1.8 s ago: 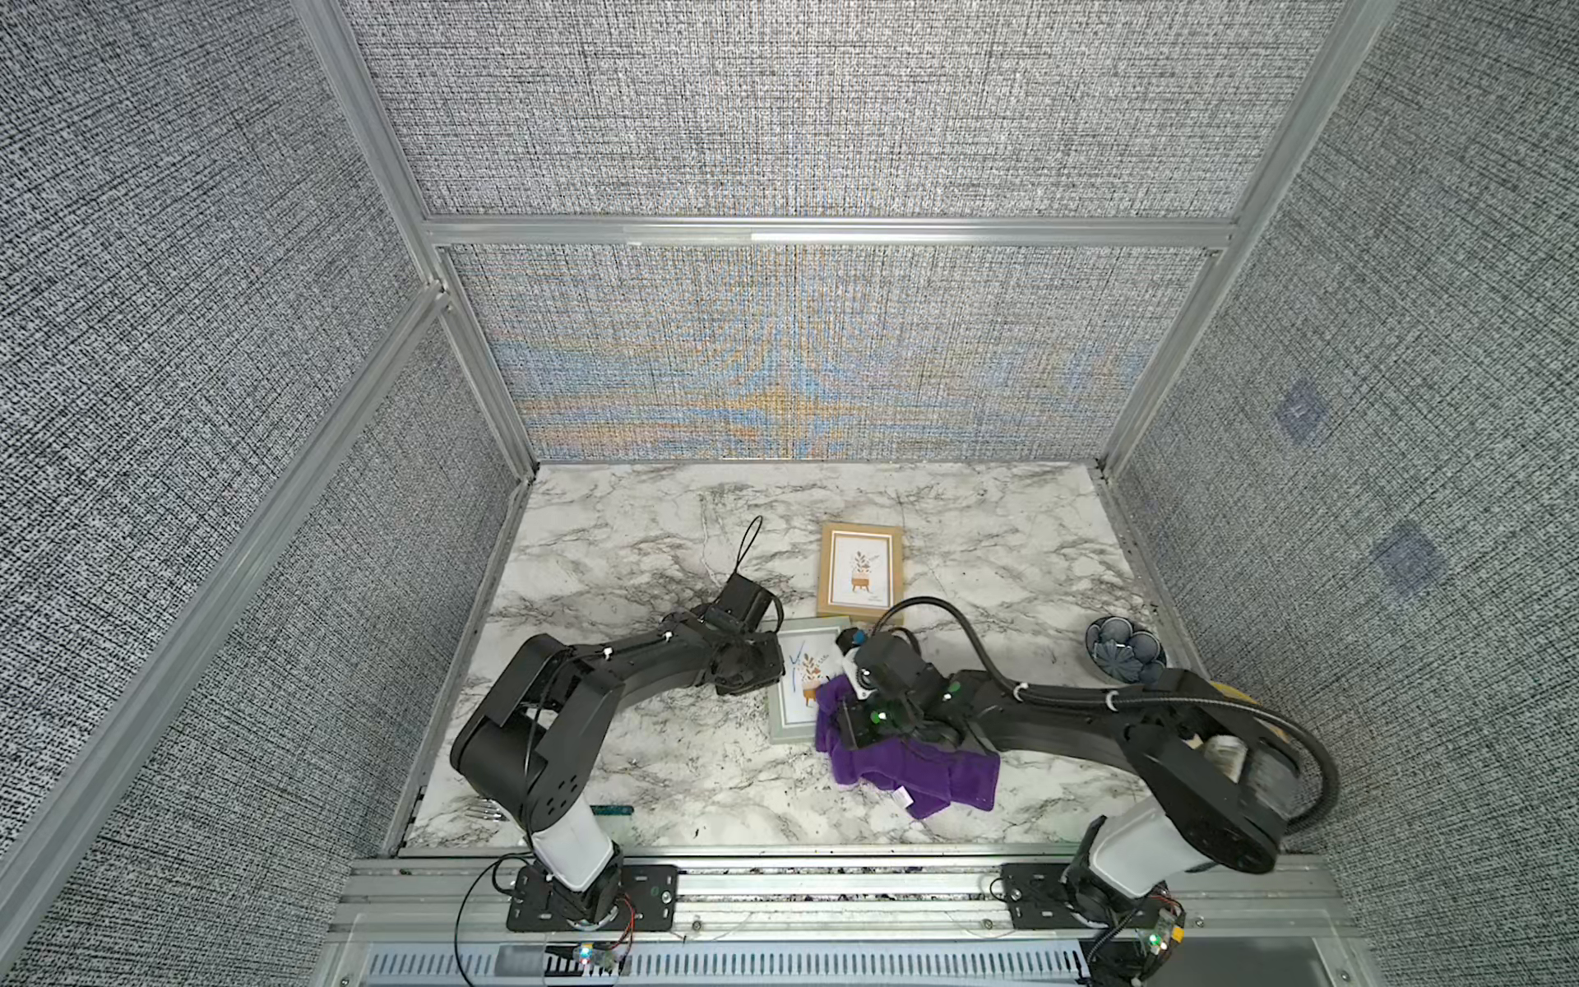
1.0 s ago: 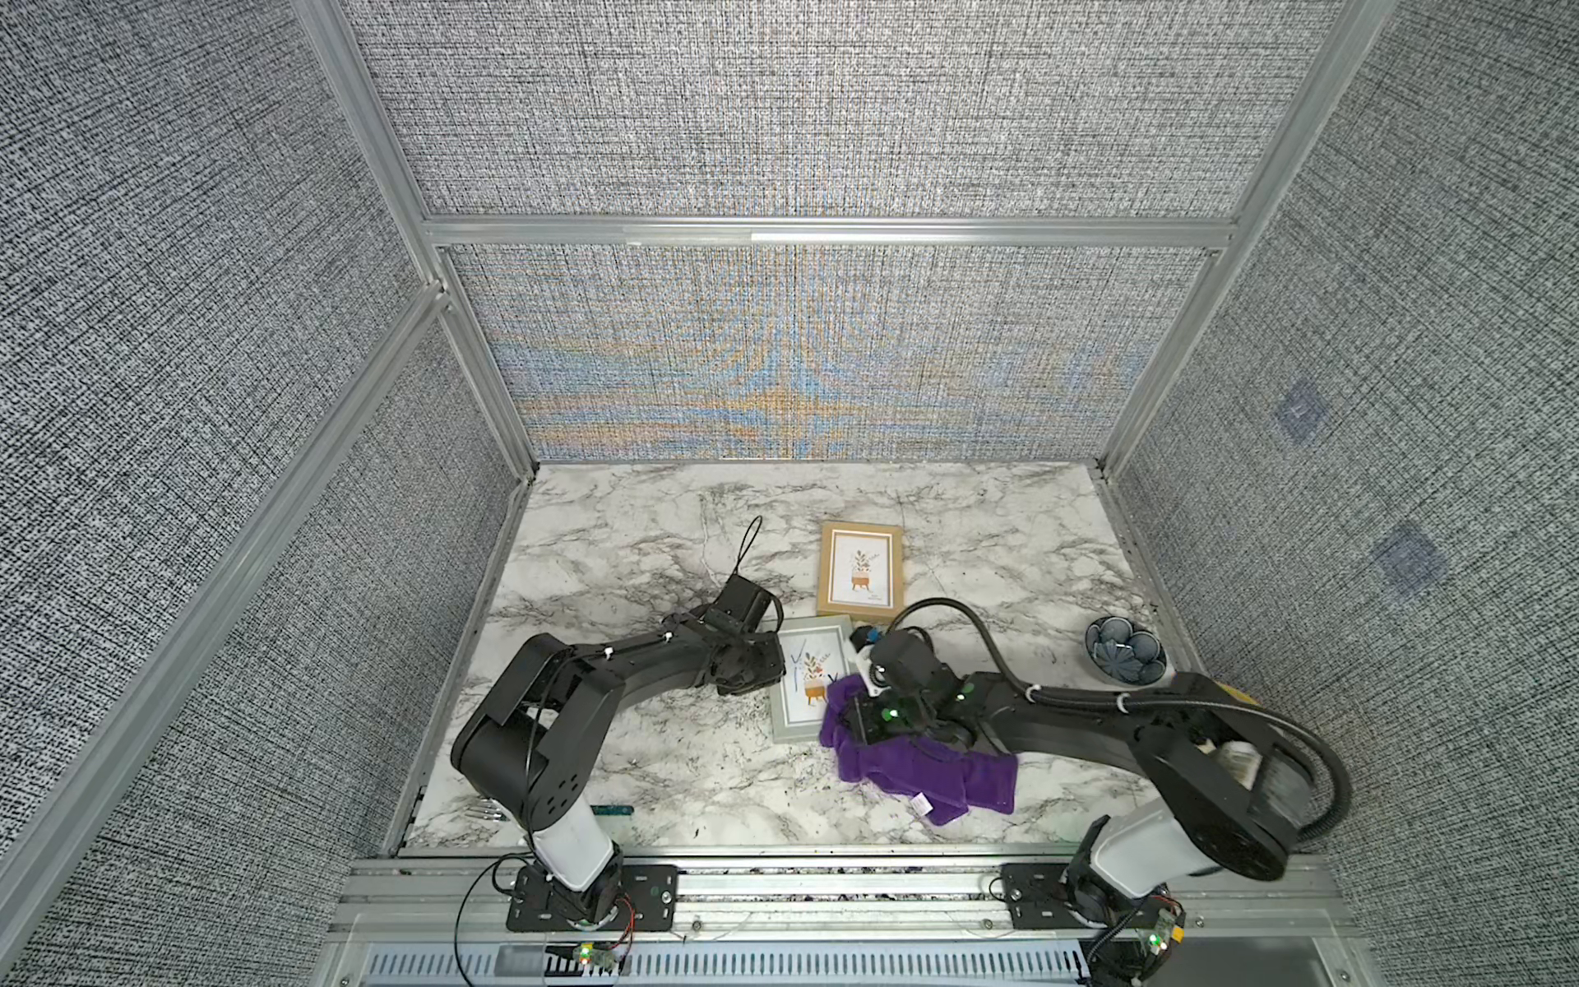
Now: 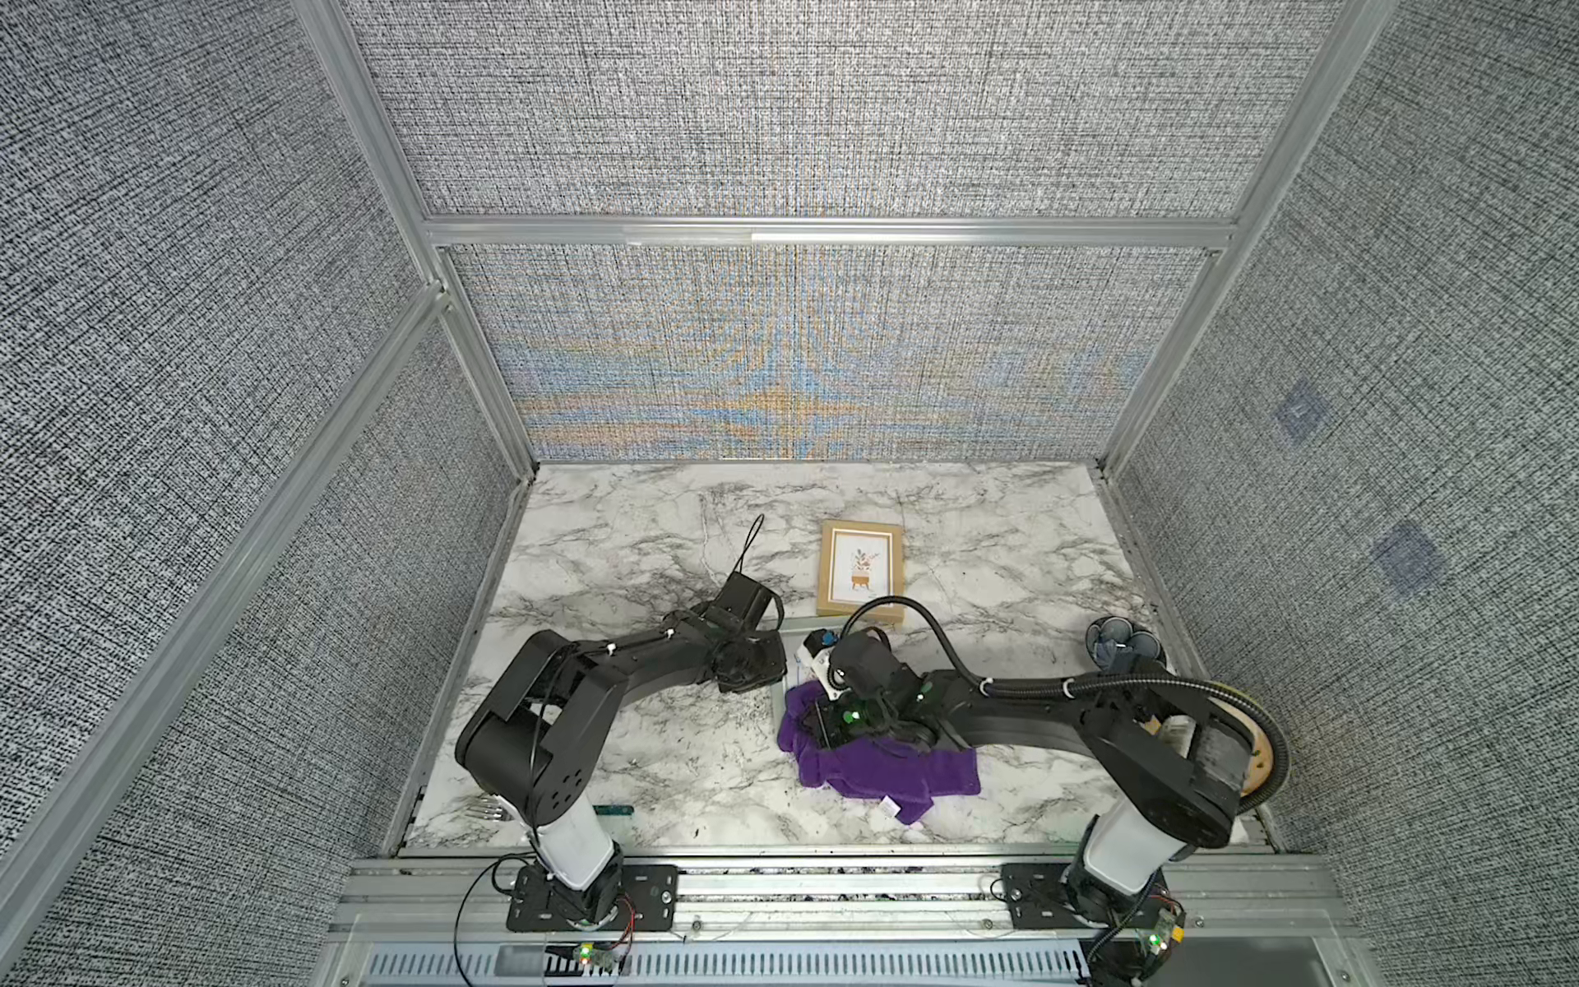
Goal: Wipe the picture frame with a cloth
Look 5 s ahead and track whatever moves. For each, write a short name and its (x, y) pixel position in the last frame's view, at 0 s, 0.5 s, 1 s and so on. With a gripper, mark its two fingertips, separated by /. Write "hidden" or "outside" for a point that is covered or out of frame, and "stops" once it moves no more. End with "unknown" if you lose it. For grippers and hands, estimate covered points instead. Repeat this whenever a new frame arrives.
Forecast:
purple cloth: (873, 753) (943, 753) (943, 706) (836, 617) (759, 603) (735, 600) (742, 607) (741, 606) (691, 634) (649, 679) (670, 691)
robot's left gripper: (767, 682)/(778, 679) (769, 681)/(780, 678) (772, 635)/(804, 628) (703, 605)/(761, 591) (672, 577)/(734, 571) (704, 611)/(741, 607) (703, 594)/(738, 591) (725, 584)/(728, 584) (644, 600)/(647, 600) (639, 631)/(643, 631) (731, 667)/(734, 667)
robot's right gripper: (800, 729)/(801, 728) (894, 711)/(895, 711) (919, 642)/(920, 641) (834, 565)/(835, 565) (732, 503)/(733, 503) (722, 546)/(722, 546) (726, 564)/(726, 565) (751, 539)/(770, 553) (829, 620)/(855, 623) (845, 658)/(859, 659) (848, 662)/(859, 664)

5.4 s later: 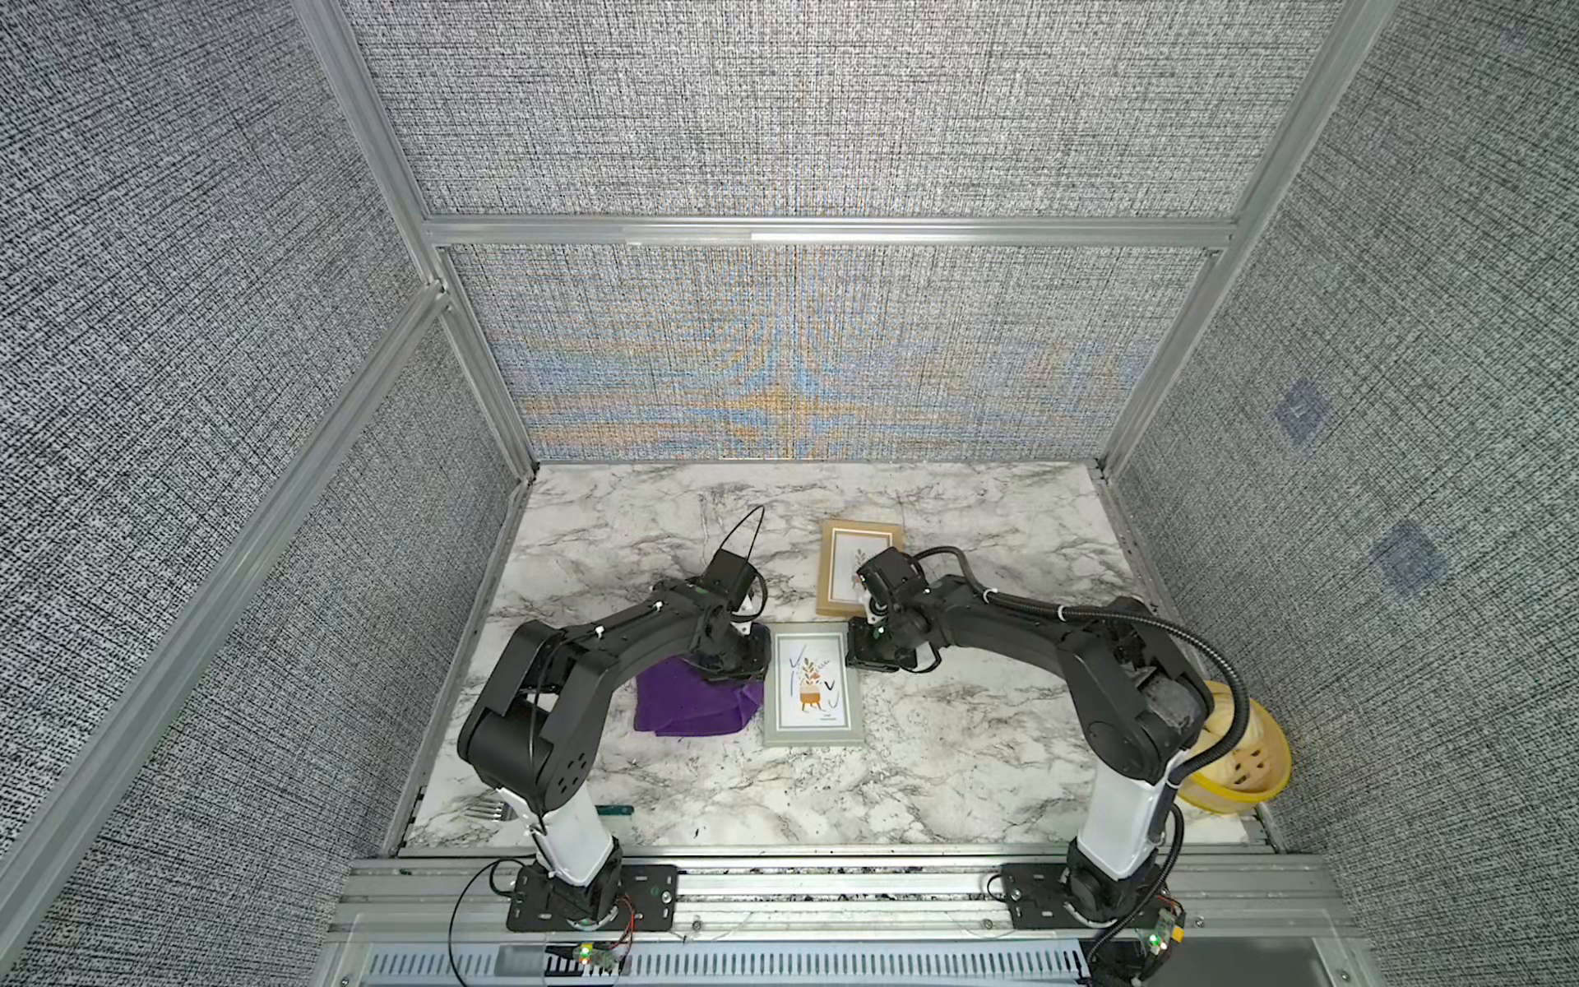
purple cloth: (698, 693) (709, 686) (719, 682) (726, 683) (734, 703) (727, 714) (705, 699) (703, 691) (707, 693) (709, 711) (698, 694)
robot's left gripper: (762, 679)/(765, 678) (772, 638)/(774, 638) (780, 636)/(783, 636) (777, 653)/(779, 653) (774, 710)/(776, 710) (768, 719)/(770, 719) (754, 659)/(756, 659) (756, 631)/(758, 631) (757, 672)/(759, 672) (759, 707)/(762, 707) (751, 658)/(753, 658)

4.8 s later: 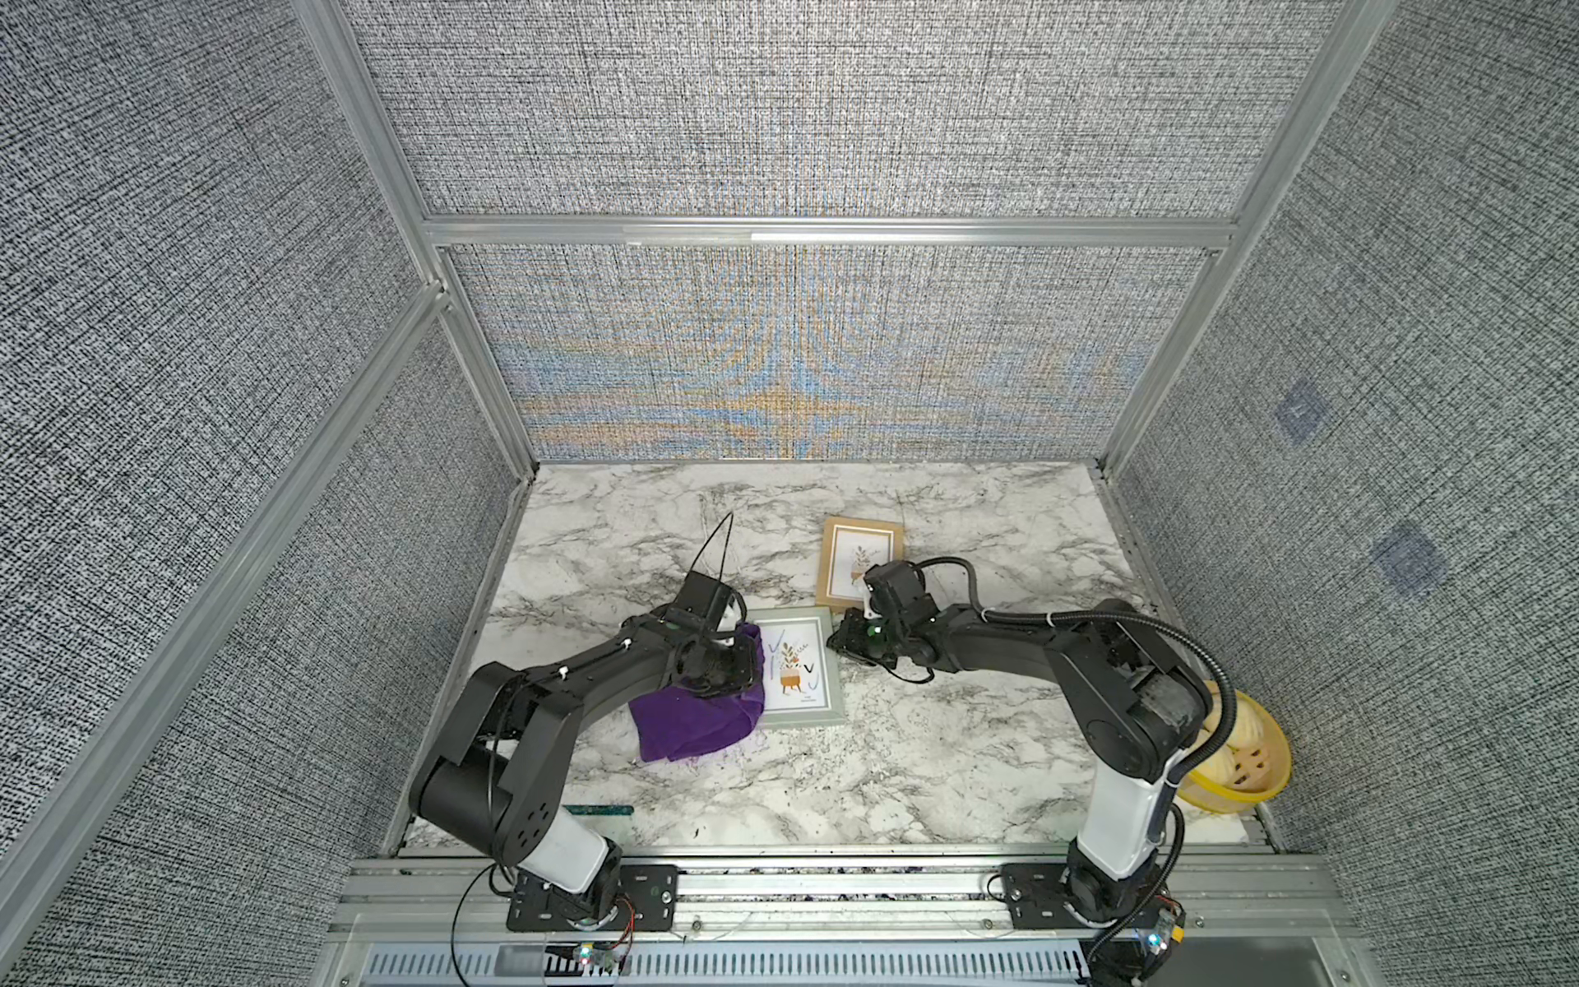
purple cloth: (703, 703) (691, 681) (688, 669) (697, 691) (705, 703) (696, 701) (697, 700) (700, 692) (703, 664) (701, 646) (688, 654)
grey picture frame: (794, 666) (792, 664) (789, 664) (789, 664) (789, 664) (788, 662) (787, 659) (786, 654) (785, 642) (804, 624) (785, 634)
robot's left gripper: (753, 679)/(755, 679) (750, 630)/(752, 629) (748, 616)/(750, 616) (759, 665)/(762, 664) (751, 703)/(753, 702) (753, 657)/(756, 657) (762, 678)/(764, 678) (763, 674)/(766, 673) (762, 636)/(765, 636) (747, 585)/(750, 585) (671, 587)/(675, 587)

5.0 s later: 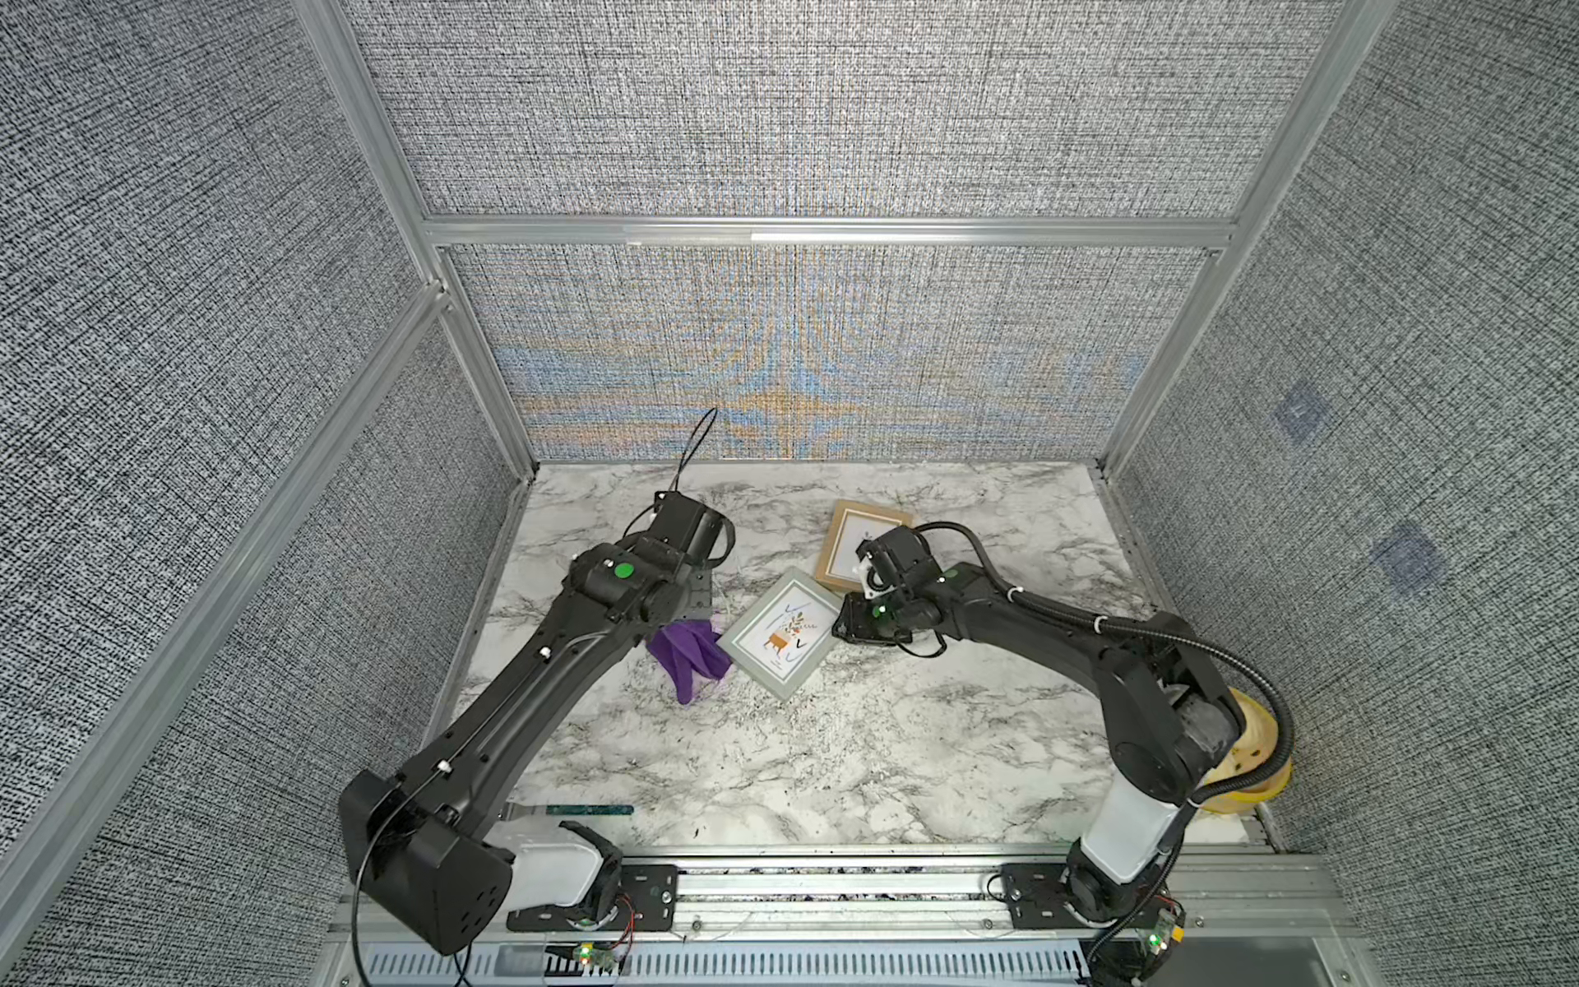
purple cloth: (688, 654) (637, 646) (643, 638) (702, 632) (763, 633) (831, 646) (910, 676) (875, 675) (855, 675) (878, 686) (913, 703)
grey picture frame: (785, 634) (784, 638) (786, 641) (796, 643) (810, 645) (818, 648) (814, 651) hidden hidden (838, 662) (869, 673)
robot's left gripper: (671, 587)/(674, 587) (597, 556)/(601, 555) (611, 557)/(615, 557) (625, 562)/(629, 562) (704, 569)/(707, 569) (872, 595)/(874, 595) (856, 622)/(879, 620) (735, 639)/(784, 626) (740, 653)/(778, 644) (728, 658)/(765, 642) (770, 672)/(792, 665)
robot's right gripper: (833, 630)/(848, 632) (742, 608)/(764, 605) (719, 611)/(735, 608) (737, 636)/(754, 632) (795, 623)/(823, 619) (927, 620)/(970, 625) (902, 638)/(943, 637) (828, 630)/(864, 621) (810, 648)/(843, 640) (833, 660)/(861, 652) (835, 664)/(862, 650)

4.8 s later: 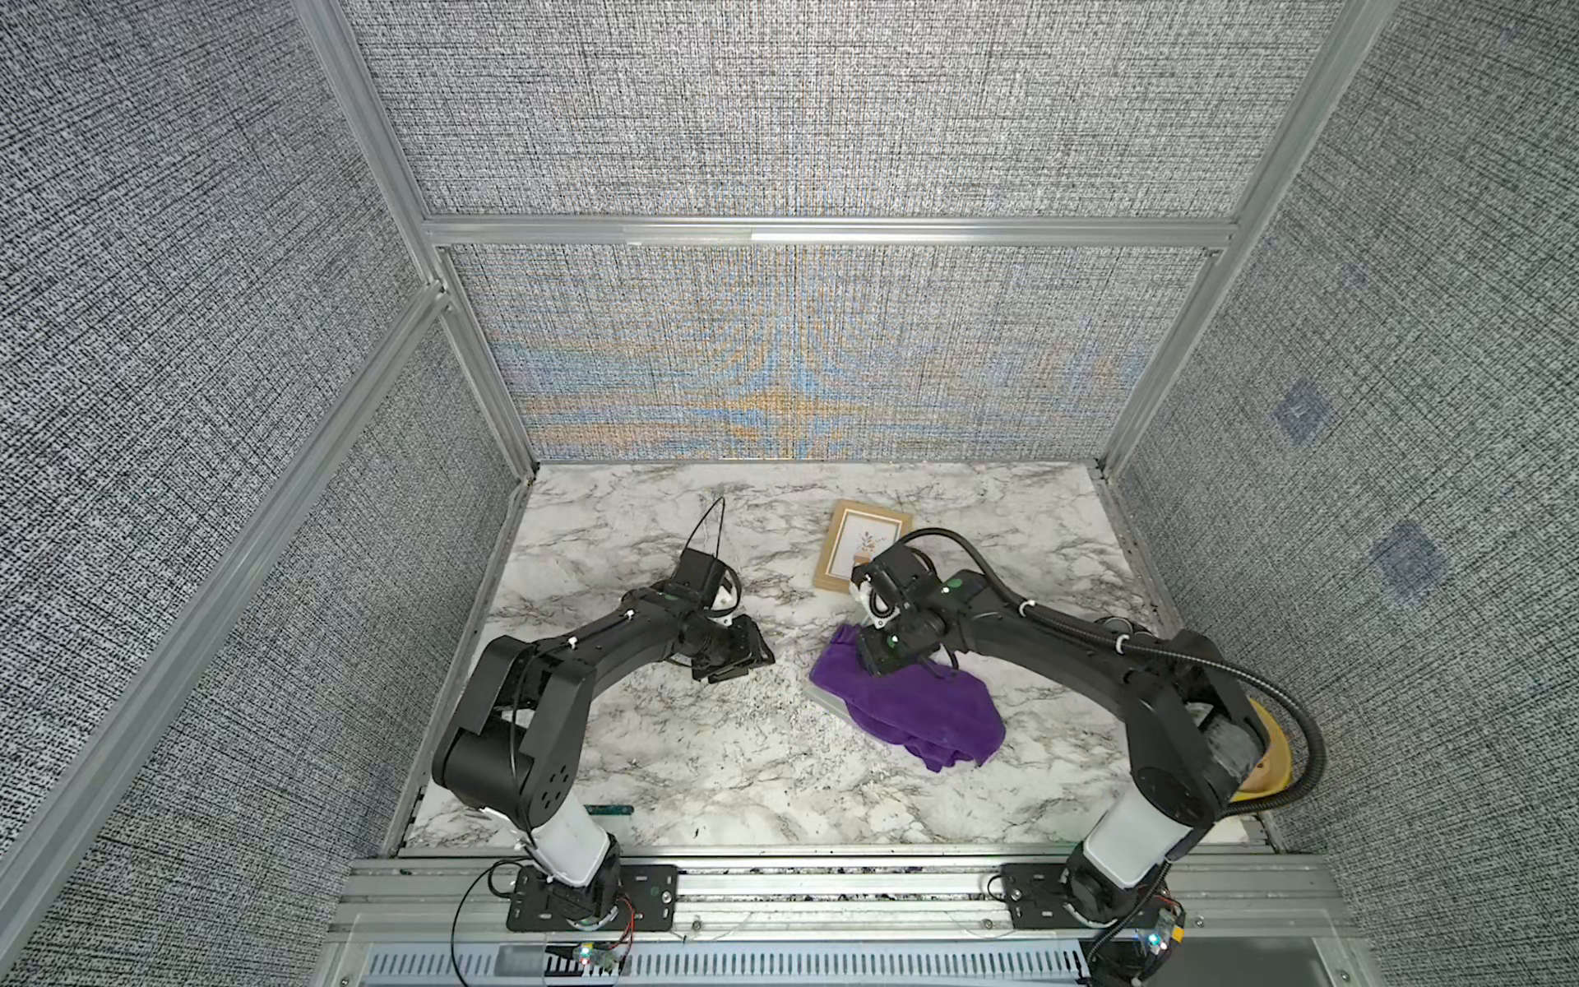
purple cloth: (910, 701) (917, 706) (920, 702) (920, 692) (920, 683) (921, 681) (928, 684) (943, 688) (925, 686) (923, 674) (925, 663)
robot's left gripper: (750, 670)/(773, 660) (791, 687)/(808, 682) (806, 693)/(818, 689) stops
robot's right gripper: (860, 661)/(885, 650) (834, 684)/(859, 670) (853, 677)/(861, 673) (860, 661)/(866, 658) (861, 642)/(867, 640) (847, 673)/(851, 671) (881, 629)/(887, 629) (884, 646)/(890, 645) (869, 632)/(874, 632) (847, 627)/(853, 627) (875, 614)/(881, 614)

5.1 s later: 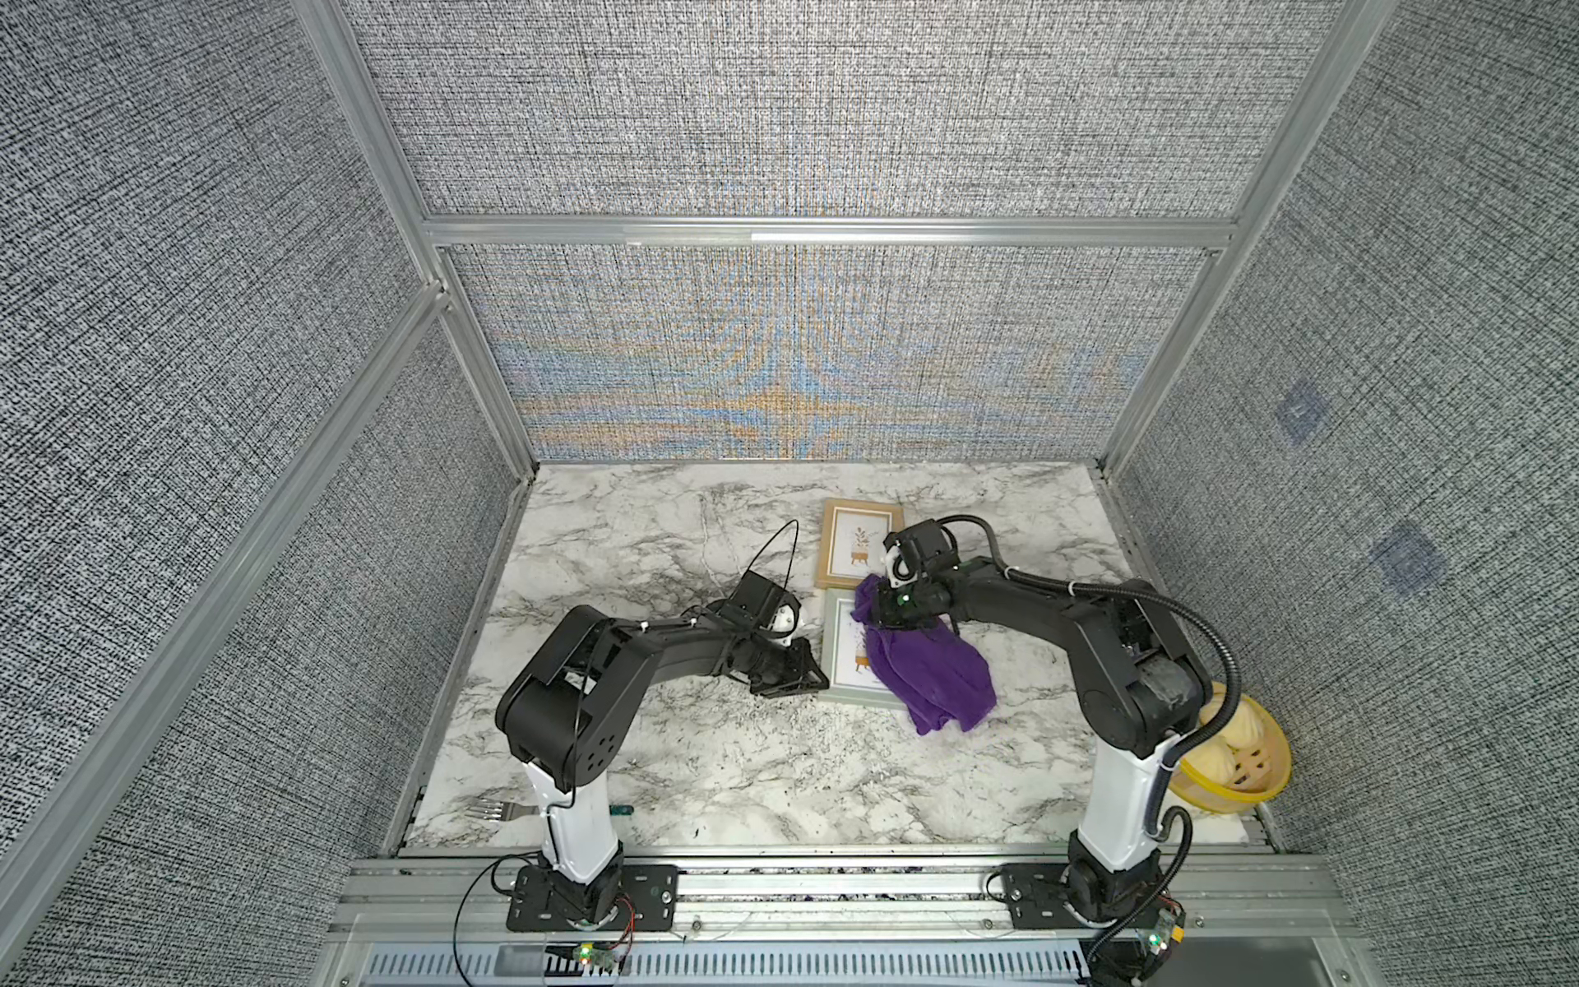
robot's left gripper: (815, 695)/(822, 693) (816, 697)/(823, 695) (815, 696)/(823, 694) (816, 699)/(824, 697) (815, 705)/(823, 704) (820, 657)/(845, 653) stops

